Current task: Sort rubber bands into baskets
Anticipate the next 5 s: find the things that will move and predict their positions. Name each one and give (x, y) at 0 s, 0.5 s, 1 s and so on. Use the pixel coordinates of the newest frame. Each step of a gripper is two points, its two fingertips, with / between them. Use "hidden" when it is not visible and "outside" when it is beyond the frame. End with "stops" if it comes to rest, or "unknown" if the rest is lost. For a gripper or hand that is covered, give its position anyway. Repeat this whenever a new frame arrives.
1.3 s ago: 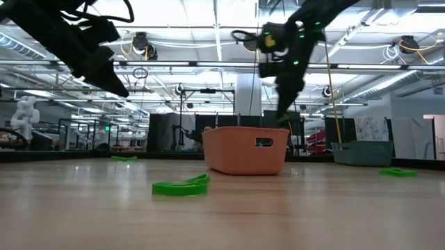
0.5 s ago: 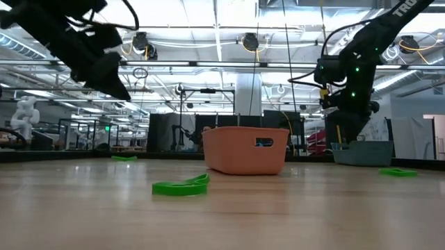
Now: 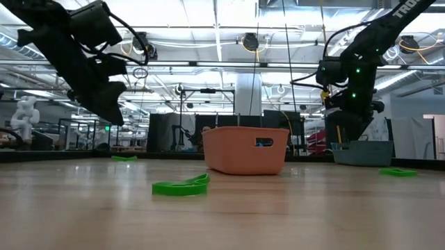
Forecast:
green rubber band: (124, 158) (124, 158) (124, 158) (124, 158) (149, 137) (175, 116) (188, 78) (193, 54) (192, 55) (206, 62) (241, 78)
robot's left gripper: (117, 122)/(123, 123) (120, 125)/(126, 126) (123, 129)/(130, 130) (130, 156)/(138, 156) (134, 162)/(135, 162) (180, 111)/(180, 110) (197, 45)/(197, 44) (194, 36)/(194, 36) (194, 37)/(194, 37) (194, 39)/(194, 39) (199, 50)/(197, 46)
robot's right gripper: (352, 143)/(353, 142) (350, 144)/(355, 141) (342, 140)/(347, 138) (329, 128)/(333, 128) (328, 128)/(332, 127) (298, 93)/(301, 98) (271, 41)/(263, 49) (219, 40)/(214, 36) (203, 47)/(199, 44) (199, 43)/(199, 42) (200, 51)/(200, 51)

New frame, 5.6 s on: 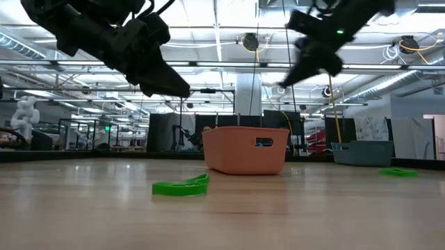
green rubber band: (284, 97) (331, 116) (359, 127) hidden hidden hidden hidden hidden hidden hidden hidden
green rubber band: (182, 186) (182, 186) (182, 186) (182, 186) (182, 186) (182, 186) (182, 186) (182, 186) (183, 186) (206, 75) (207, 65)
robot's left gripper: (190, 93)/(189, 87) (189, 62)/(179, 51) (188, 52)/(177, 40) (188, 54)/(176, 43) (188, 54)/(177, 43) (179, 48)/(163, 34) (166, 119)/(133, 118) (181, 191)/(150, 201) (163, 205)/(161, 206) (194, 68)/(193, 68) (201, 46)/(201, 45)
robot's right gripper: (274, 86)/(274, 86) (350, 105)/(350, 105) (362, 129)/(362, 129) (363, 139)/(364, 136) (363, 129)/(367, 125) (311, 75)/(311, 85) (305, 33)/(291, 47) (287, 50)/(272, 62) (271, 22)/(256, 37) (261, 17)/(240, 29) (221, 33)/(202, 32)

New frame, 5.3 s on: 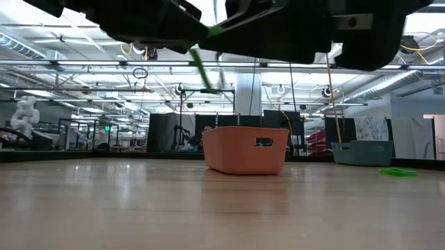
green rubber band: (207, 58) (203, 67) (272, 83) (315, 110) (350, 132) hidden hidden hidden hidden hidden hidden
robot's left gripper: (205, 37)/(205, 37) (213, 42)/(207, 39) (188, 96)/(177, 94) (160, 121)/(155, 128) (154, 132)/(152, 139) (155, 104)/(155, 106) (158, 101)/(158, 102) stops
robot's right gripper: (212, 45)/(199, 43) (209, 60)/(208, 60) (263, 79)/(263, 79) (333, 97)/(333, 97) (352, 131)/(352, 131) (363, 143)/(363, 142) (359, 135)/(362, 131) (275, 113)/(279, 115) (239, 144)/(241, 142) (235, 163)/(237, 160) (241, 163)/(241, 163)

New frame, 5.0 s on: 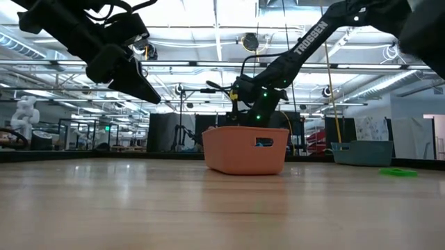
green rubber band: hidden (270, 138) (331, 128) hidden hidden hidden hidden hidden hidden hidden hidden
robot's left gripper: (160, 99)/(159, 101) (160, 101)/(160, 103) (161, 101)/(160, 102) (161, 100)/(160, 102) (161, 100)/(160, 102) (161, 101)/(160, 102) (160, 101)/(160, 102) (160, 101)/(160, 102) (160, 101)/(160, 103) (160, 101)/(160, 102) (192, 70)/(188, 64)
robot's right gripper: (241, 163)/(241, 163) (272, 131)/(272, 131) (323, 122)/(323, 122) (359, 147)/(359, 147) (358, 144)/(358, 144) (357, 142)/(357, 142) (358, 140)/(358, 140) (356, 143)/(358, 142) (349, 146)/(354, 146) (337, 127)/(339, 128) (323, 110)/(323, 113)

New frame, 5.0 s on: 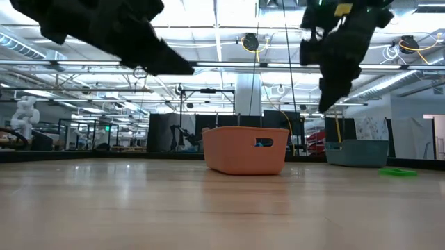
green rubber band: (398, 172) (398, 172) (398, 172) (398, 172) (398, 172) (398, 172) (397, 171) (392, 162) (355, 117) (349, 124) (344, 134)
robot's left gripper: (192, 70)/(188, 64) (190, 134)/(192, 138) (201, 151)/(204, 156) (202, 150)/(204, 155) (196, 150)/(197, 155) (188, 86)/(188, 83) (187, 81)/(186, 79) stops
robot's right gripper: (323, 110)/(323, 113) (295, 145)/(295, 145) (286, 157)/(286, 157) (279, 150)/(279, 150) (339, 142)/(339, 142) (417, 158)/(410, 157) (420, 181)/(405, 176) (398, 160)/(398, 160) (352, 109)/(352, 109) (341, 119)/(341, 119) (339, 126)/(339, 126)

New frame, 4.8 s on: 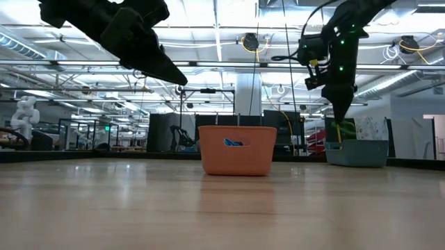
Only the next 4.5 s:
green rubber band: (344, 128) (345, 143) hidden hidden hidden hidden hidden hidden hidden hidden
robot's left gripper: (187, 82)/(185, 80) (187, 82)/(185, 80) (187, 82)/(185, 81) (187, 82)/(185, 81) (187, 82)/(185, 80) (187, 82)/(185, 80) (187, 82)/(185, 80) (193, 73)/(191, 71) stops
robot's right gripper: (338, 123)/(338, 123) (344, 138)/(344, 138) (346, 140)/(347, 139) (355, 141)/(356, 140) (388, 131)/(387, 130) outside/(438, 121) outside outside outside outside

